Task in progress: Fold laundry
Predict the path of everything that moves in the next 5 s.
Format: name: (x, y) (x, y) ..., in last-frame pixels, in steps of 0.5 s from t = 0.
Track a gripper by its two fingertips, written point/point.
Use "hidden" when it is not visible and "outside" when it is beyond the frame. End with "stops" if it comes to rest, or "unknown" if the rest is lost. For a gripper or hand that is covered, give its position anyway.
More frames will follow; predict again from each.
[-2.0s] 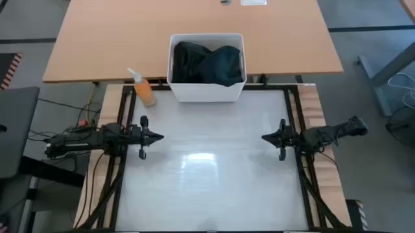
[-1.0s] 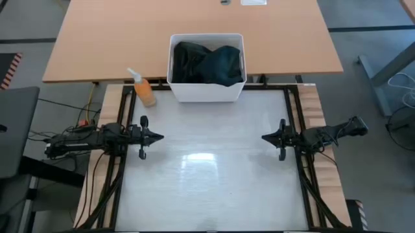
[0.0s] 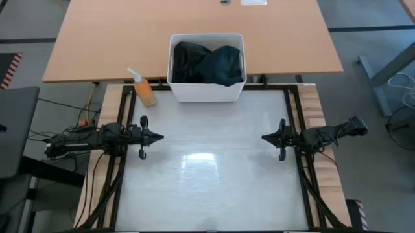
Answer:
dark blue jeans: (207, 65) (207, 65) (207, 65) (207, 65) (207, 65) (207, 65) (207, 64) (207, 62) (213, 52) (239, 86) (233, 96)
robot's left gripper: (164, 137)/(164, 137) (164, 137)/(164, 137) (164, 134)/(164, 134) (160, 121)/(160, 121) (173, 119)/(173, 119) (178, 115)/(179, 118) (177, 117)/(179, 123) (176, 119)/(178, 125) (176, 119)/(178, 125) (179, 115)/(181, 122) (196, 102)/(200, 112)
robot's right gripper: (261, 137)/(261, 137) (261, 137)/(261, 137) (261, 137)/(261, 137) (266, 122)/(266, 122) (263, 104)/(263, 103) (224, 91)/(229, 80) (216, 77)/(223, 67) (210, 58)/(210, 57) (240, 22)/(240, 21) (286, 57)/(286, 55) (266, 62)/(265, 60)

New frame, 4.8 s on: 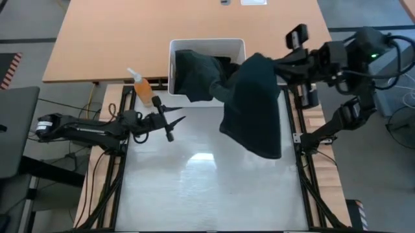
dark blue jeans: (235, 98) (230, 94) (227, 90) (230, 89) (244, 89) (236, 110) (193, 122) (190, 130) (189, 135) (196, 144) (200, 149)
white plastic basket: (207, 72) (207, 72) (207, 72) (207, 74) (207, 80) (207, 83) (207, 83) (207, 83) (207, 83) (207, 87) (207, 92)
dark green garment: hidden hidden hidden hidden (207, 89) (207, 90) (207, 90) (207, 90) (207, 90) (207, 94) (207, 98)
robot's left gripper: (184, 108)/(187, 115) (207, 87)/(213, 98) (206, 79)/(214, 88) (205, 77)/(206, 78) (183, 66)/(183, 66) (170, 100)/(170, 100) (171, 148)/(171, 148) (167, 161)/(167, 161) (168, 176)/(167, 176) (174, 194)/(174, 194) (192, 200)/(192, 201)
robot's right gripper: (269, 64)/(269, 62) (260, 61)/(260, 59) (260, 61)/(260, 59) (266, 55)/(266, 53) (300, 34)/(301, 32) (305, 43)/(305, 41) (242, 116)/(242, 115) (259, 151)/(259, 150) (259, 161)/(260, 160) (268, 172)/(269, 168) (250, 188)/(251, 184)

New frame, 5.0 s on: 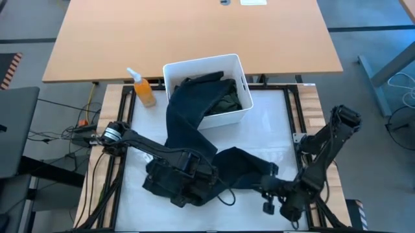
dark blue jeans: (200, 149) (200, 149) (200, 149) (200, 149) (200, 149) (199, 148) (211, 154) (219, 159) (222, 164) stops
white plastic basket: (207, 92) (207, 92) (207, 92) (207, 92) (207, 92) (207, 92) (207, 92) (207, 92) (212, 98) (215, 102) (215, 102)
dark green garment: (207, 98) (207, 98) (207, 98) (207, 98) (207, 98) (207, 98) (207, 98) (207, 98) (210, 103) (213, 106) (213, 106)
robot's left gripper: (192, 200)/(192, 201) (188, 182)/(185, 188) (171, 156)/(170, 163) (164, 164)/(164, 170) (161, 168)/(161, 174) (162, 165)/(162, 171) (163, 168)/(163, 174) (164, 168)/(164, 175) (165, 169)/(166, 175) (165, 163)/(167, 169) (161, 154)/(165, 161)
robot's right gripper: (250, 188)/(251, 184) (238, 183)/(239, 178) (212, 144)/(215, 138) (194, 131)/(199, 120) (174, 121)/(178, 110) (171, 108)/(171, 108) (227, 129)/(228, 129) (260, 160)/(260, 159) (275, 181)/(275, 180) (270, 182)/(271, 178) (263, 177)/(263, 173)

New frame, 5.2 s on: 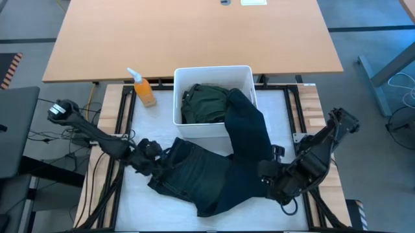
dark blue jeans: (223, 166) (227, 169) (229, 170) (228, 172) (228, 172) (222, 169) (217, 174) (217, 185) (223, 189) (222, 189) (218, 187)
robot's left gripper: (162, 155)/(166, 162) (170, 159)/(173, 166) (173, 166)/(173, 167) (170, 172)/(170, 172) (170, 170)/(170, 170) (162, 164)/(162, 164) (152, 159)/(152, 159) (148, 160)/(148, 160) (145, 157)/(145, 157) (152, 159)/(152, 159) (150, 163)/(150, 163)
robot's right gripper: (259, 171)/(259, 168) (252, 160)/(252, 156) (236, 133)/(238, 127) (239, 110)/(244, 102) (245, 111)/(248, 105) (248, 109)/(248, 108) (270, 167)/(270, 167) (291, 208)/(290, 208) (323, 208)/(323, 207) (311, 191)/(310, 190) (271, 171)/(271, 165)

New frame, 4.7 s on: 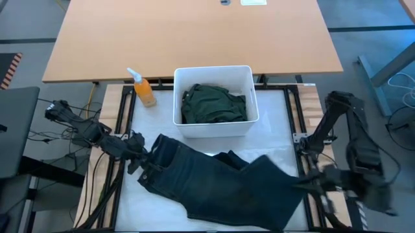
dark blue jeans: (219, 188) (218, 187) (217, 187) (218, 186) (221, 189) (223, 194) stops
robot's left gripper: (153, 159)/(153, 159) (149, 163)/(149, 163) (148, 162)/(148, 162) (148, 162)/(148, 162) (155, 174)/(155, 174) (164, 200)/(164, 202) (155, 193)/(153, 197) (159, 157)/(160, 163) (168, 157)/(168, 165) (165, 165)/(165, 171) (162, 159)/(162, 159)
robot's right gripper: (289, 184)/(288, 181) (267, 165)/(269, 158) (275, 184)/(276, 177) (269, 178)/(270, 172) (218, 185)/(217, 176) (189, 191)/(189, 183) (191, 196)/(190, 188) (192, 197)/(191, 188) (192, 197)/(192, 188) (193, 197)/(192, 188) (204, 187)/(204, 181)

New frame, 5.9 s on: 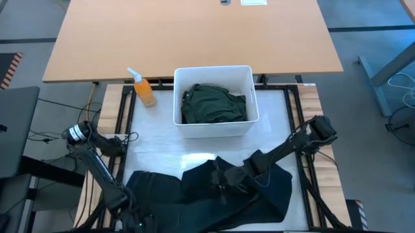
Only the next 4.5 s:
dark blue jeans: (211, 199) (210, 200) (216, 197) (220, 195) (223, 193) (223, 190) (222, 187) stops
robot's left gripper: outside outside outside outside (144, 222)/(144, 222) (150, 166)/(150, 166) (154, 151)/(154, 151) (149, 144)/(151, 148) (157, 159)/(158, 164) (155, 174)/(155, 178)
robot's right gripper: (205, 192)/(205, 191) (203, 180)/(203, 179) (231, 171)/(231, 171) (241, 169)/(241, 168) (205, 173)/(205, 171) (202, 176)/(202, 175) (210, 173)/(210, 172) (205, 189)/(204, 187) (216, 179)/(216, 177) (224, 189)/(227, 180)

